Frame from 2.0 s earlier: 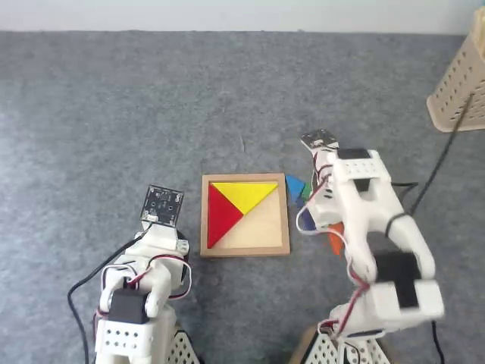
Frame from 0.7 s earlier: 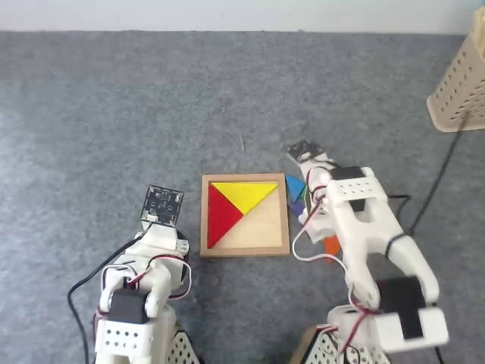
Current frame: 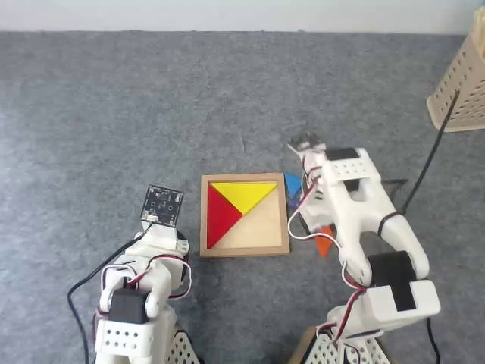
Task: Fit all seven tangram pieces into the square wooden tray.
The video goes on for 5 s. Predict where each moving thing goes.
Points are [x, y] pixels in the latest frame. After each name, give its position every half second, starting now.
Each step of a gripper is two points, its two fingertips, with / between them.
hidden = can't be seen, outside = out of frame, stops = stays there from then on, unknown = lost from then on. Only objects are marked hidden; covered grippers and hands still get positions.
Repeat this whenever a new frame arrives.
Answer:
orange parallelogram: [324, 234] [276, 209] [274, 203] [270, 208] [270, 210] [270, 204] stops
small tan triangle: hidden hidden hidden hidden hidden hidden hidden [343, 202] [340, 203] hidden [352, 218]
right gripper: [313, 227]/[332, 220] [265, 208]/[283, 200] [263, 202]/[281, 195] [263, 202]/[282, 195] [266, 207]/[285, 200] [279, 194]/[297, 187] [299, 183]/[317, 176] [350, 206]/[368, 199] [345, 204]/[363, 195] [330, 208]/[348, 199] [349, 215]/[365, 208]

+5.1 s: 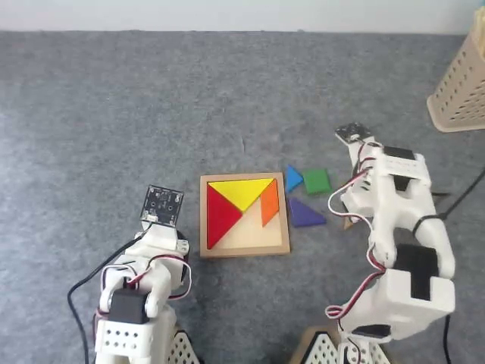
small tan triangle: [352, 218] [354, 216] [349, 219] [337, 222] [329, 221] [299, 213] [272, 208] [264, 213] [262, 215] [255, 218] [255, 219]
right gripper: [355, 216]/[371, 209] [348, 210]/[366, 202] [345, 216]/[361, 209] [331, 219]/[347, 212] [321, 220]/[336, 213] [290, 214]/[305, 207] [264, 211]/[279, 203] [256, 216]/[271, 209] [255, 218]/[270, 210] [247, 225]/[262, 215] [245, 225]/[261, 214]

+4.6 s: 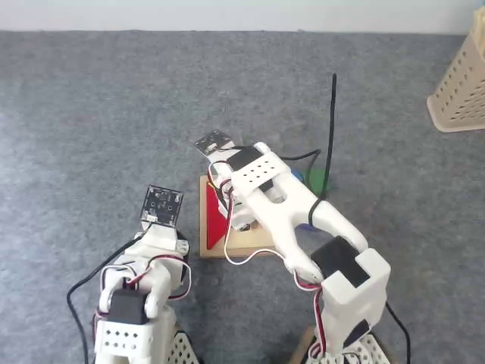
right gripper: [245, 227]/[261, 215] [245, 225]/[261, 214] [248, 222]/[264, 211] [274, 206]/[292, 197] [309, 187]/[330, 180] [308, 184]/[333, 176] [304, 182]/[330, 171] [305, 181]/[329, 167] [306, 181]/[330, 164] [308, 180]/[329, 162] [312, 179]/[332, 162]

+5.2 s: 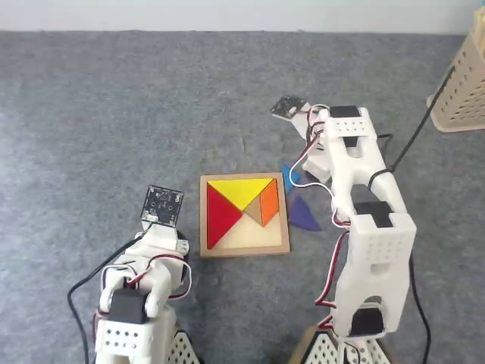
purple triangle: [302, 216] hidden hidden [302, 216] [302, 216] hidden [303, 216] [303, 218] [304, 219] [310, 214] [318, 206]
right gripper: [314, 178]/[334, 162] [285, 202]/[304, 185] [252, 227]/[271, 210] [240, 235]/[260, 218] [238, 237]/[257, 220] [237, 237]/[257, 220] [243, 232]/[265, 216] [262, 226]/[284, 212] [281, 219]/[303, 208] [294, 210]/[316, 200] [302, 200]/[324, 190]

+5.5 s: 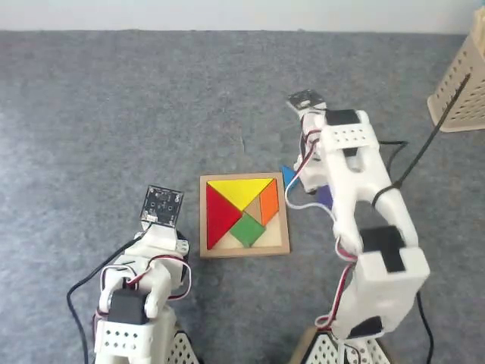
purple triangle: [327, 197] [329, 192] [332, 190] [337, 192] [337, 194] [336, 195] [334, 211] [316, 222] [298, 228] hidden hidden
right gripper: [310, 189]/[333, 180] [312, 190]/[335, 181] [317, 192]/[339, 182] [324, 194]/[346, 184] [326, 197]/[346, 187] [324, 198]/[343, 188] [321, 208]/[338, 201] [293, 207]/[312, 201] [269, 207]/[288, 201] [279, 220]/[299, 211] [290, 233]/[309, 222]

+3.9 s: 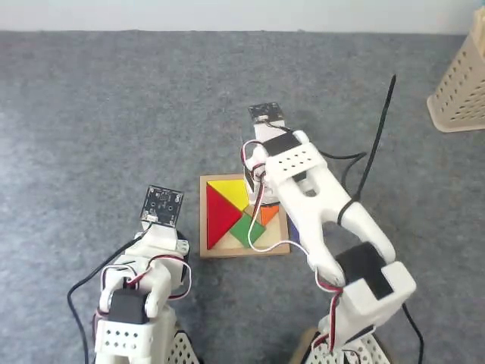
purple triangle: [298, 228] hidden hidden hidden [318, 201] [322, 201] [303, 207] [277, 214] [256, 219] stops
right gripper: [267, 205]/[286, 199] [277, 218]/[297, 209] [288, 231]/[307, 220] [299, 243]/[317, 231] [306, 212]/[324, 204] [313, 207]/[331, 202] [308, 204]/[324, 195] [301, 199]/[313, 186] [292, 196]/[303, 180] [280, 207]/[295, 196] [273, 228]/[288, 216]

